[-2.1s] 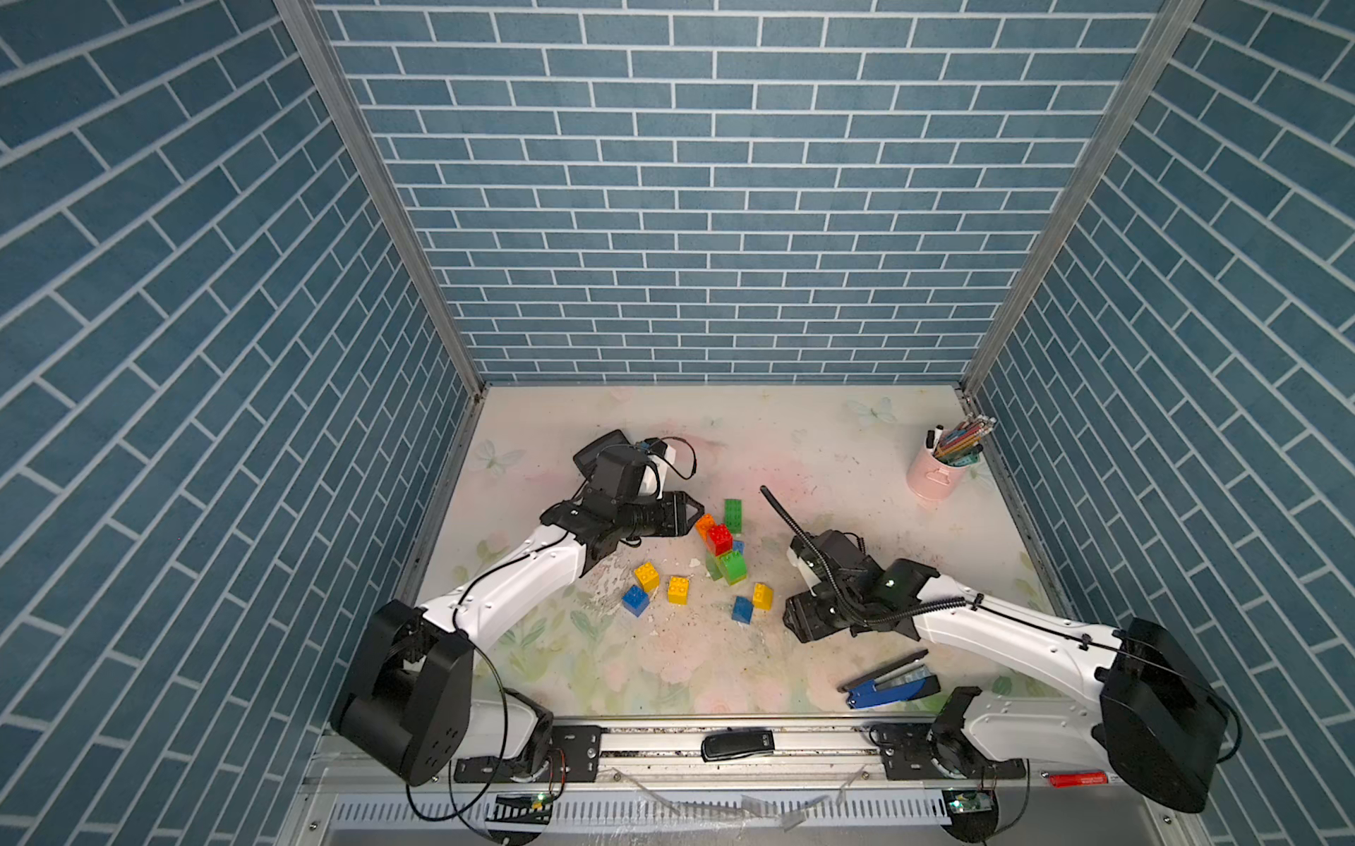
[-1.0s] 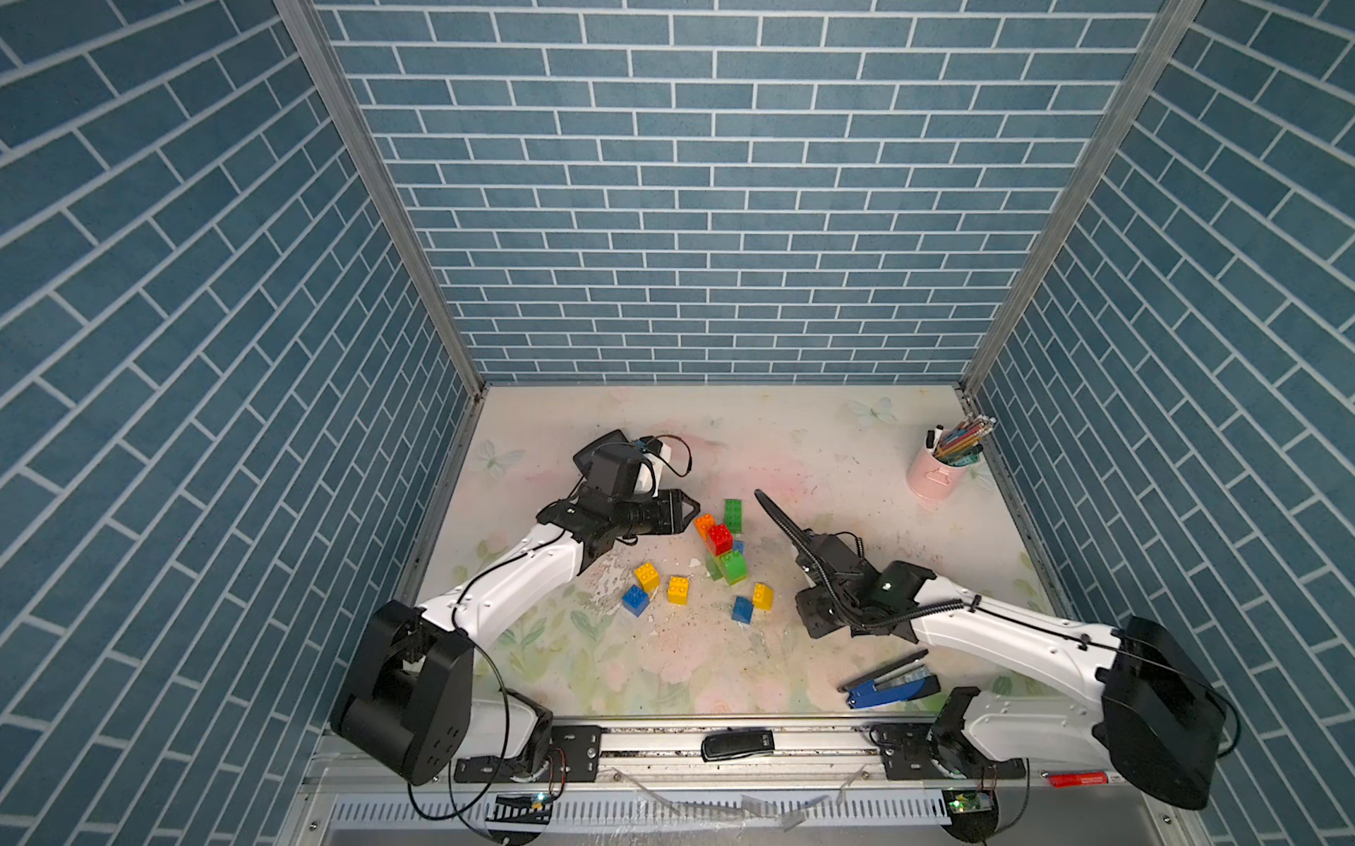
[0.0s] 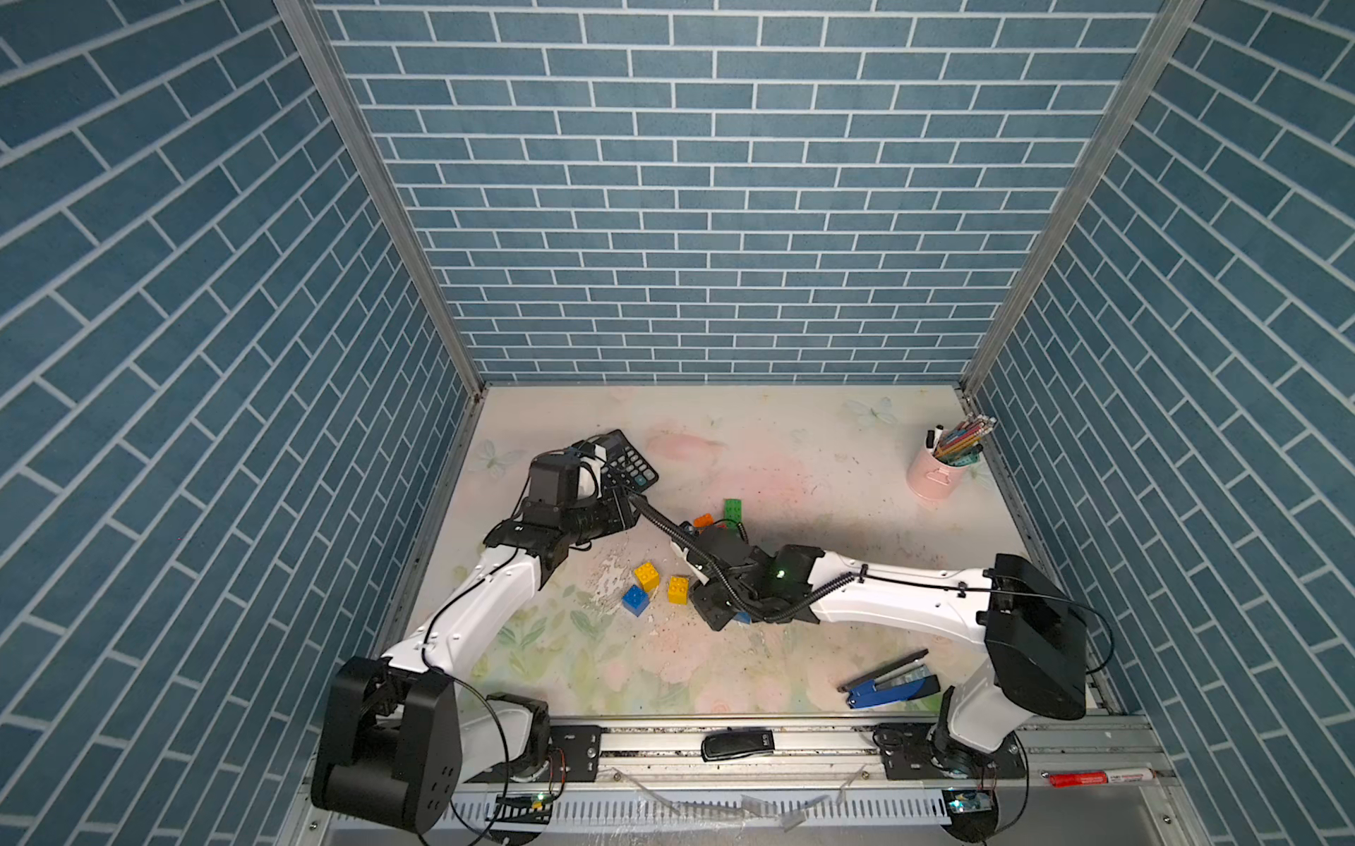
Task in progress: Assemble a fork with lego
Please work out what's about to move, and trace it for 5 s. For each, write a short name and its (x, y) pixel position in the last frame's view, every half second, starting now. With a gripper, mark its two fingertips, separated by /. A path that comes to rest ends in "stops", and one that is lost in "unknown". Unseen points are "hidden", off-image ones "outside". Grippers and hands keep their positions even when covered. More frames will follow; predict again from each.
small orange lego brick: hidden hidden hidden hidden hidden (743, 520) (731, 516) (739, 511) (770, 505) (782, 517) (776, 532)
robot's left gripper: (629, 506)/(646, 500) (629, 507)/(646, 501) (636, 514)/(654, 508) (657, 529)/(676, 524) (670, 545)/(690, 542) (685, 562)/(704, 560) (693, 569)/(714, 567) (696, 570)/(716, 569) (700, 543)/(719, 546) (710, 527)/(724, 530) (713, 530)/(726, 533)
robot's right gripper: (693, 598)/(706, 586) (721, 594)/(735, 582) (746, 574)/(761, 566) (753, 552)/(769, 547) (755, 533)/(770, 530) (736, 517)/(749, 514) (719, 516)/(729, 510) (721, 515)/(731, 509) (759, 494)/(772, 488) (773, 510)/(786, 504) (764, 530)/(776, 522)

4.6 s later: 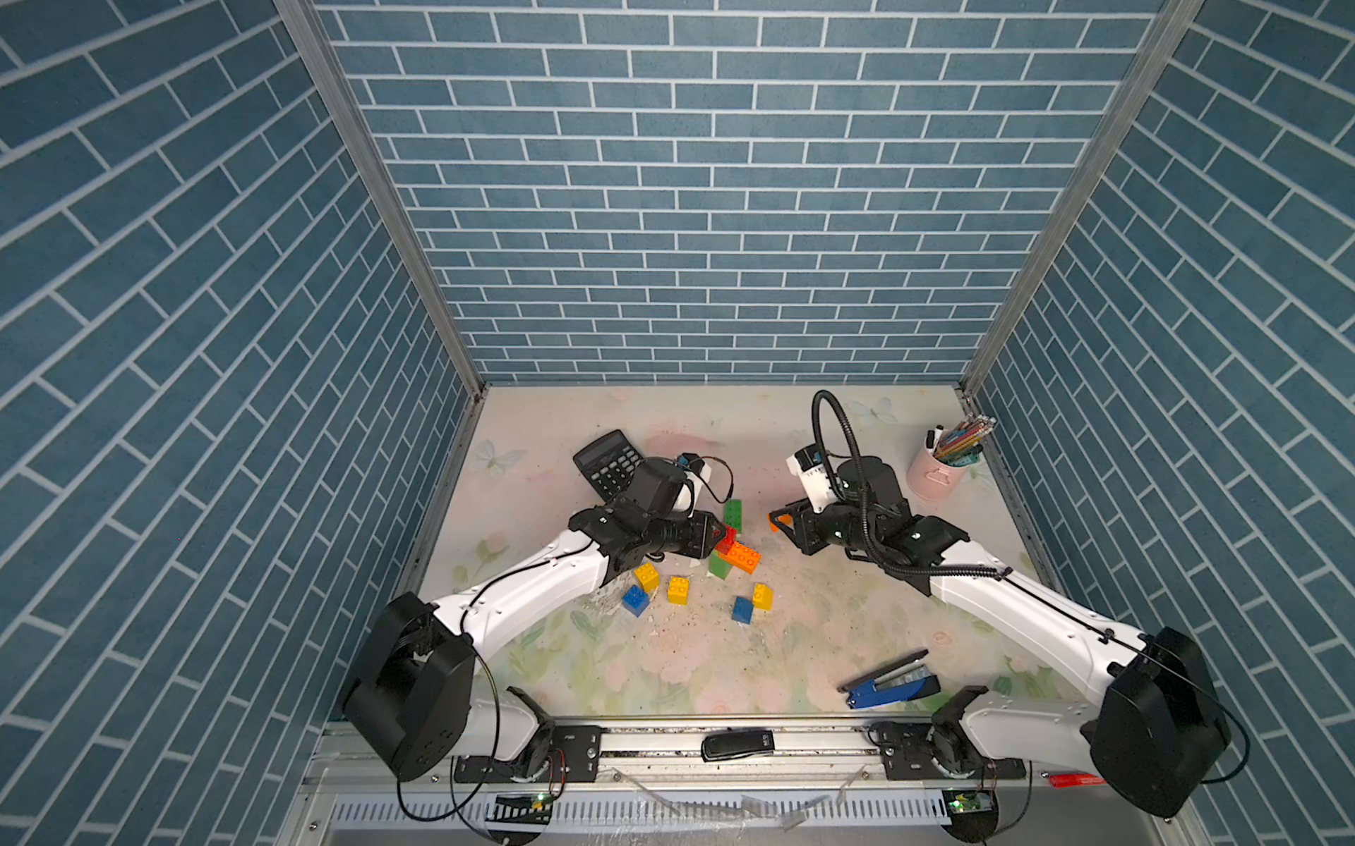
small orange lego brick: (783, 520) (773, 536) (763, 551) (764, 554) hidden hidden hidden hidden (761, 547) stops
robot's right gripper: (771, 517)/(784, 510) (760, 533)/(772, 524) (748, 560)/(759, 549) (753, 550)/(764, 539) (798, 554)/(813, 550) (795, 551)/(809, 548) (793, 548)/(808, 545) (764, 524)/(777, 513) (750, 550)/(759, 537) stops

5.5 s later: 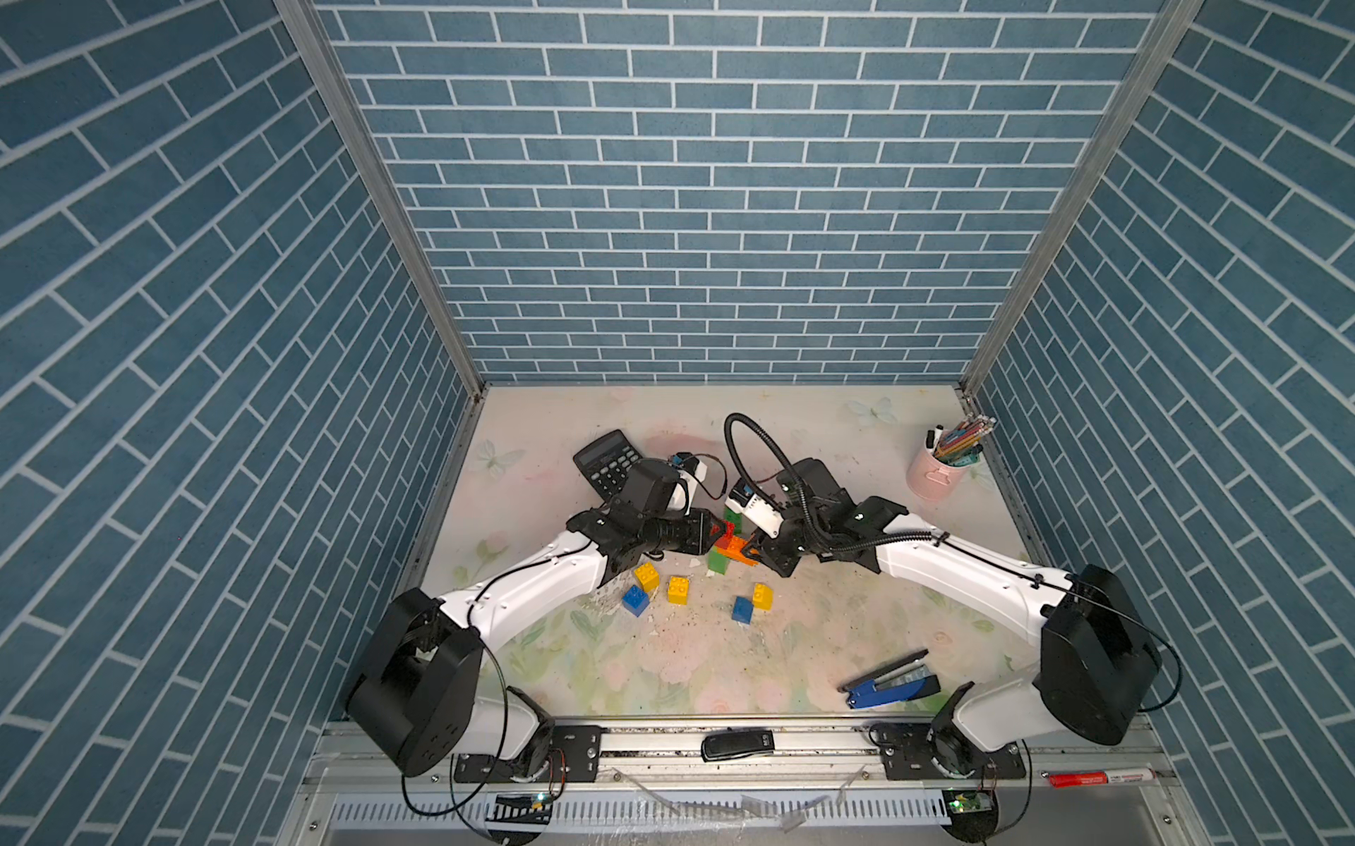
robot's right gripper: (744, 553)/(753, 539) (739, 552)/(747, 538) (738, 552)/(747, 538) (736, 550)/(744, 536) (733, 551)/(745, 533) (725, 544)/(755, 509) (759, 527)/(789, 518) (760, 527)/(782, 536) (759, 532)/(777, 551) (758, 539)/(770, 553) (756, 544)/(766, 555)

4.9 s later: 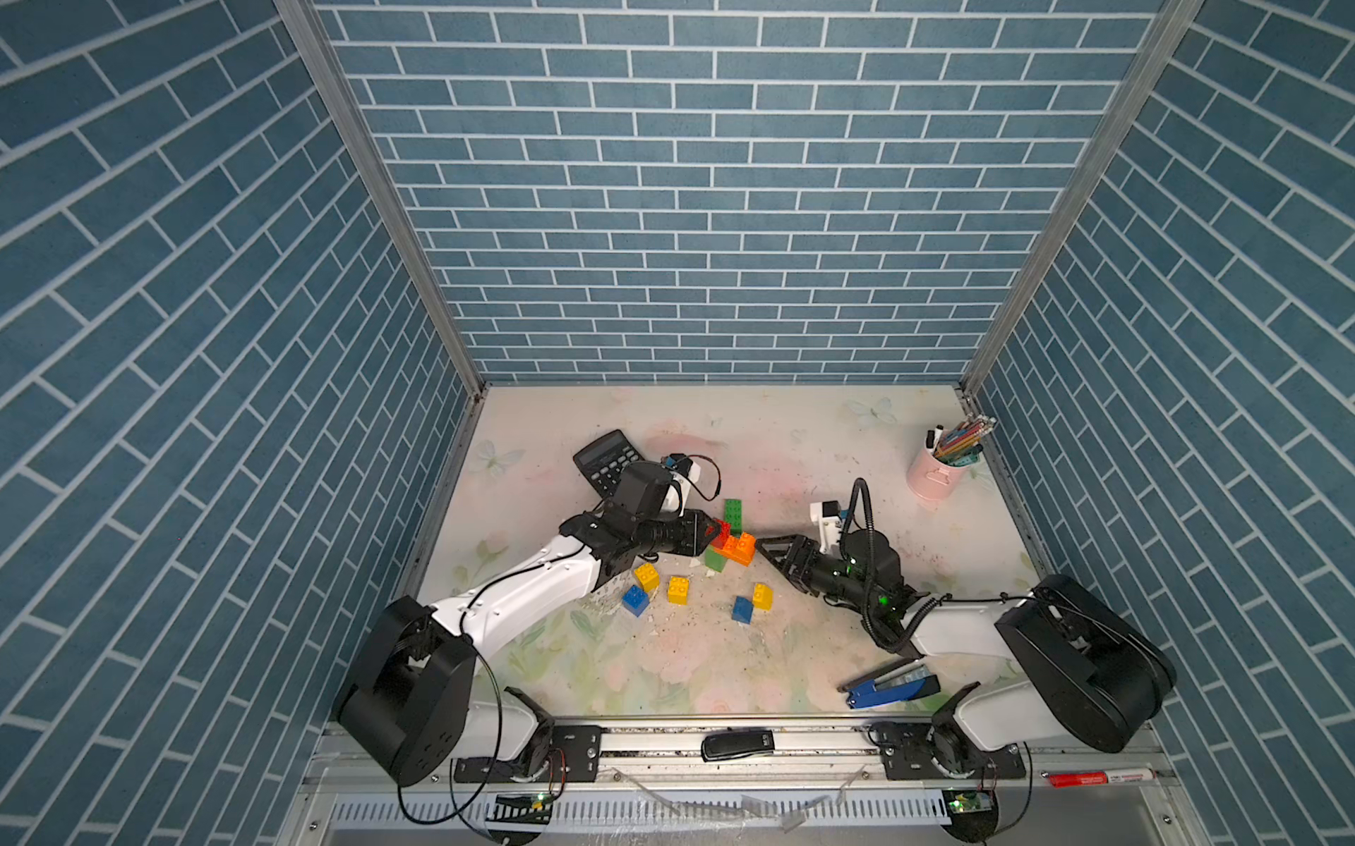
robot's right gripper: (756, 544)/(767, 555) (754, 543)/(764, 553) (763, 529)/(781, 541) (743, 529)/(763, 547) (738, 529)/(753, 550) (733, 535)/(744, 555) (734, 536)/(743, 554) (734, 537)/(742, 551) (735, 536)/(741, 548) (735, 535)/(748, 555) (745, 520)/(773, 516)

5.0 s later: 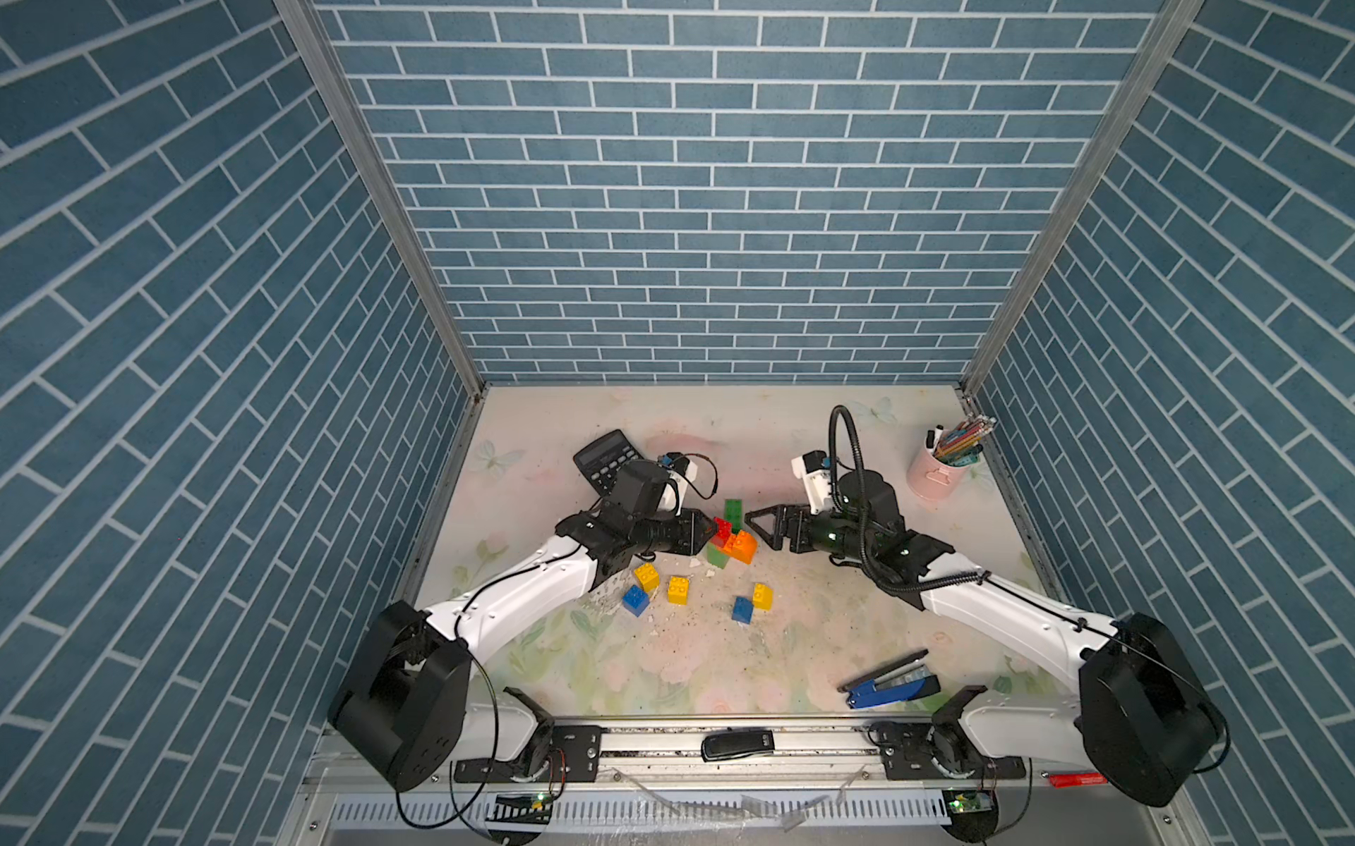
green, red and orange lego assembly: (724, 539) (724, 538) (724, 535) (724, 535) (729, 530) (761, 505) (790, 485) stops
small orange lego brick: (745, 541) (744, 543) (741, 543) (741, 541) hidden hidden (814, 488) (820, 477) stops
robot's left gripper: (706, 527)/(717, 528) (708, 524)/(718, 525) (686, 518)/(698, 518) (671, 523)/(682, 522) (669, 527)/(681, 526) (660, 513)/(700, 513) (702, 485)/(739, 490) (736, 492)/(770, 501) (745, 495)/(779, 503) (759, 496)/(791, 505) (774, 502)/(801, 510)
robot's right gripper: (746, 519)/(775, 517) (730, 551)/(751, 530) (719, 538)/(739, 515) (715, 533)/(726, 518) (713, 537)/(722, 523) (757, 486)/(768, 478) (794, 466)/(803, 468) (801, 459)/(809, 464) (795, 446)/(810, 455) (829, 433)/(857, 440) (833, 429)/(872, 445)

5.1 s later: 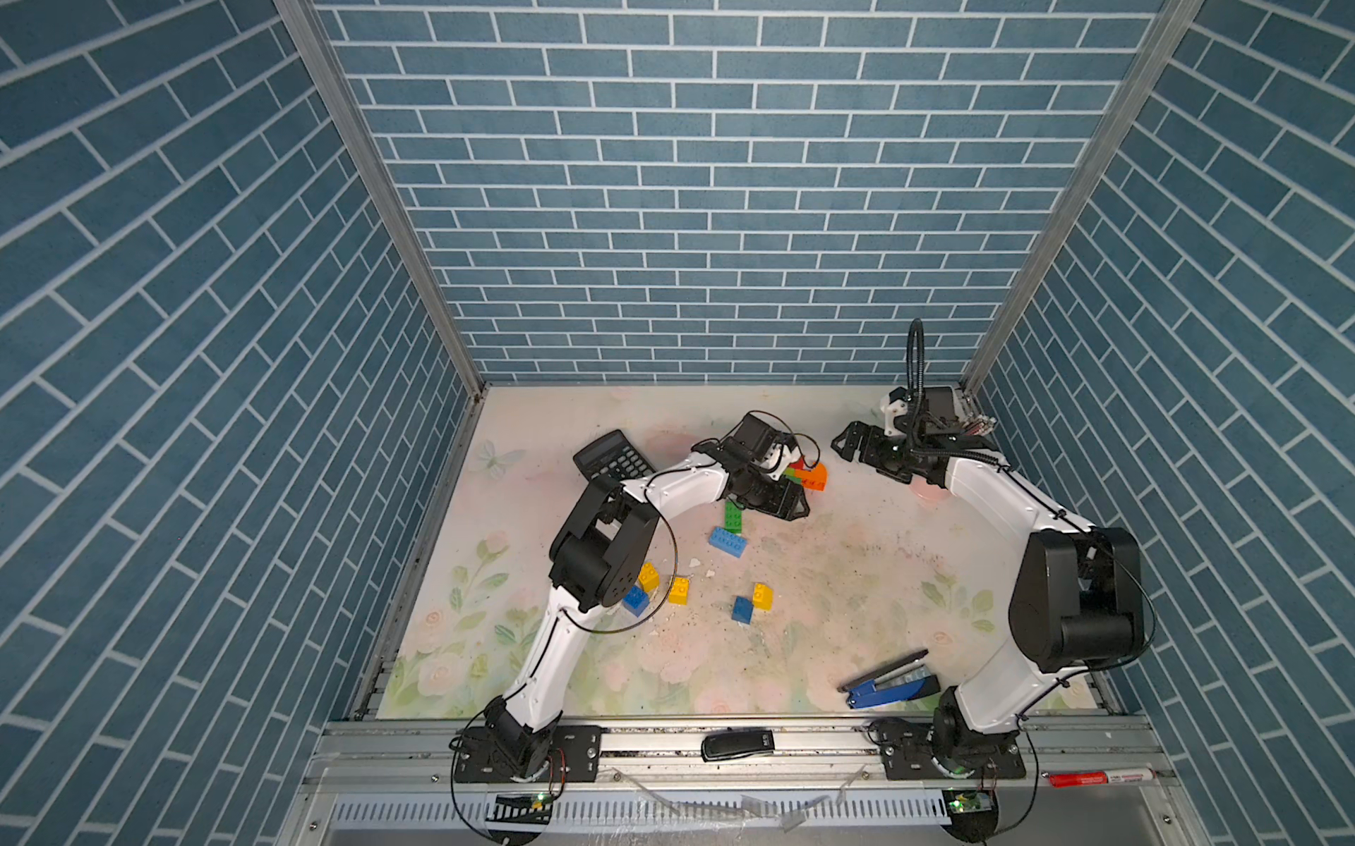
robot's left gripper: (781, 504)/(808, 512) (750, 498)/(779, 505) (657, 523)/(689, 520) (578, 537)/(606, 519) (544, 549)/(566, 526) (541, 559)/(564, 535) (542, 560)/(564, 535) (543, 560)/(566, 536) (576, 557)/(606, 540) (595, 585)/(625, 570) (598, 585)/(628, 571)
robot's right gripper: (833, 443)/(872, 460) (792, 473)/(830, 479) (734, 501)/(766, 503) (639, 545)/(666, 534) (612, 594)/(630, 579) (622, 602)/(640, 587) (633, 616)/(653, 595) (637, 606)/(649, 593) (656, 542)/(670, 532) (649, 550)/(663, 539) (649, 560)/(661, 548)

